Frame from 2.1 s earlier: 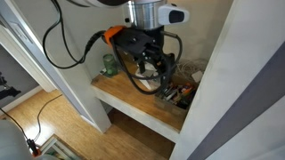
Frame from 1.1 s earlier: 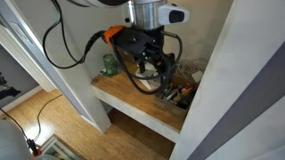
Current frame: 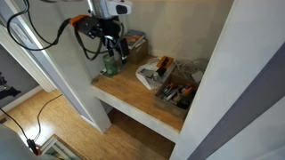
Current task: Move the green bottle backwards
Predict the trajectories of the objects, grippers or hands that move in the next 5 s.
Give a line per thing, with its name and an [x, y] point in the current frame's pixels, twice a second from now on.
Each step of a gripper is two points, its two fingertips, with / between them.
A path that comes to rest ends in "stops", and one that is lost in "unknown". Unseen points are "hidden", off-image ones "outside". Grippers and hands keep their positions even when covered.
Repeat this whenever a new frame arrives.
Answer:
gripper: [125, 63]/[114, 56] [108, 57]/[101, 51] [108, 56]/[101, 50] [108, 56]/[101, 50] [102, 58]/[95, 52] [106, 55]/[100, 48] [111, 57]/[105, 50] [112, 59]/[107, 52] [113, 60]/[107, 53] [114, 64]/[109, 58] [114, 63]/[111, 60]

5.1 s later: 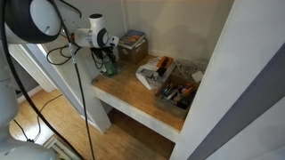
green translucent bottle: [110, 65] [114, 63] [122, 59] [131, 56] [137, 53] [140, 51] [143, 53] [143, 55] stops
gripper: [114, 63]/[112, 60] [113, 62]/[112, 61] [118, 57]/[118, 56] [131, 51]/[131, 50] [138, 49]/[138, 47] [140, 48]/[139, 47] [143, 52]/[143, 51] [144, 55]/[144, 54] [144, 54]/[143, 52] [143, 53]/[142, 47] [141, 50]/[139, 43]

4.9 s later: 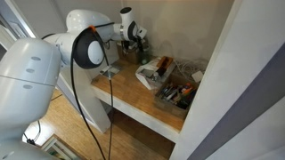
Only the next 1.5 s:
gripper: [142, 52]/[140, 44] [135, 45]/[130, 39] [133, 48]/[126, 43] unknown

